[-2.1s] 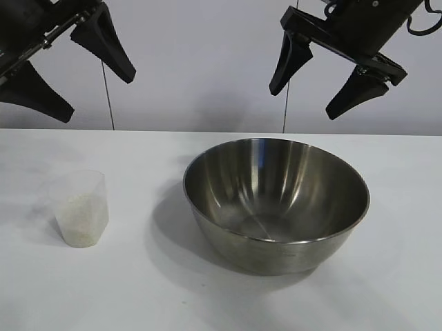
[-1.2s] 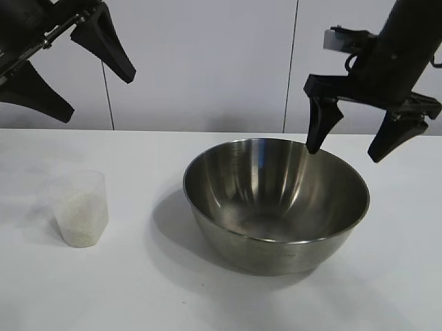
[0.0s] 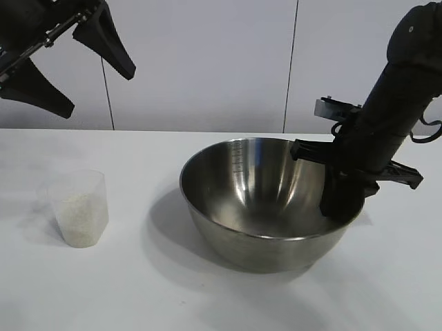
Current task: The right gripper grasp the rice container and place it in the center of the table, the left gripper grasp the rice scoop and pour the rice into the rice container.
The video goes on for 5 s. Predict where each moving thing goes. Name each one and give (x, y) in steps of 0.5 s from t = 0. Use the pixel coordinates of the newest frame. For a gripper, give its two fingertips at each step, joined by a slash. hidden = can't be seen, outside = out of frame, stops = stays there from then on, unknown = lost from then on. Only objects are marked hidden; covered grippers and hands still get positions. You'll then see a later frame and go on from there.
stainless steel bowl: (272, 203) (242, 196) (215, 191) (215, 206) (217, 210) (216, 214) stops
robot's left gripper: (82, 109)/(119, 87) (82, 106)/(120, 85) (82, 106)/(120, 85) (83, 106)/(120, 85) (83, 106)/(120, 85) (83, 106)/(119, 88) outside outside outside outside/(2, 121) outside/(19, 209)
robot's right gripper: (329, 222)/(331, 222) (316, 199)/(317, 199) (279, 210)/(280, 211) (279, 222)/(280, 222) (282, 224)/(283, 224) (262, 207)/(301, 216) (288, 145)/(328, 160) (288, 147)/(328, 161) (288, 149)/(329, 164) stops

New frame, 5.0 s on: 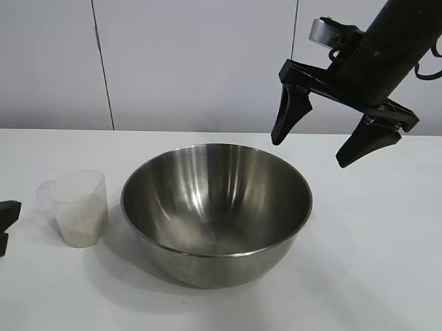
clear plastic scoop cup: (77, 208) (77, 208) (77, 208) (78, 207) (80, 207) (67, 202) (60, 193) (57, 175) (69, 120) (95, 86) (139, 100)
robot's left gripper: outside/(19, 209) (19, 213)/(52, 226) (12, 213)/(43, 224) (29, 210)/(58, 221) (34, 194)/(64, 203) (43, 188)/(56, 192) (48, 189)/(49, 190) (46, 162)/(47, 162) (37, 94)/(38, 94) (83, 48)/(83, 48) (137, 63)/(138, 63)

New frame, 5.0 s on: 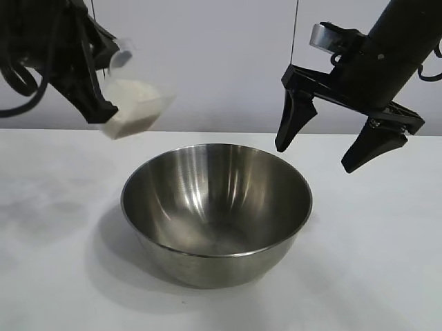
clear plastic scoop cup: (135, 97) (188, 128) (194, 155) (191, 160) (187, 159) (183, 161) (181, 164) (179, 167) (179, 169) (181, 168) (229, 141)
robot's left gripper: (132, 58)/(133, 58) (188, 93)/(188, 94) (219, 124)/(219, 125) (230, 119)/(229, 119) (231, 120)/(231, 120) (231, 132)/(231, 132) (227, 144)/(227, 145) (229, 149)/(229, 150) (230, 153)/(229, 153) (230, 153)/(229, 153) (258, 102)/(258, 103)
robot's right gripper: (294, 158)/(336, 172) (295, 160)/(338, 173) (297, 161)/(340, 174) (297, 161)/(340, 174) (298, 162)/(341, 175) (299, 163)/(341, 175) (299, 162)/(341, 175) (299, 162)/(342, 175) stops

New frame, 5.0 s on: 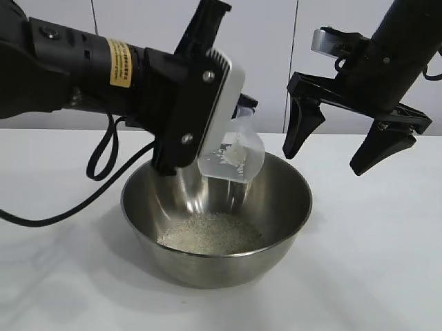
clear plastic scoop cup: (231, 148) (196, 62) (143, 59) (114, 112) (86, 164) (73, 191) (80, 192) stops
robot's left gripper: (257, 108)/(257, 109) (187, 10)/(188, 10) (102, 43)/(103, 43) (48, 115)/(48, 115) (63, 172)/(63, 172) (60, 186)/(61, 186) (44, 198)/(68, 202) (12, 202)/(50, 207) outside/(34, 163) (6, 66)/(49, 69) (79, 95)/(120, 79)
robot's right gripper: (302, 164)/(345, 175) (302, 163)/(344, 174) (300, 160)/(343, 171) (295, 152)/(336, 164) (295, 151)/(336, 164) (294, 149)/(335, 161) (294, 149)/(335, 161) (294, 150)/(335, 162) (294, 150)/(335, 162) (293, 148)/(333, 161) (285, 144)/(325, 159)

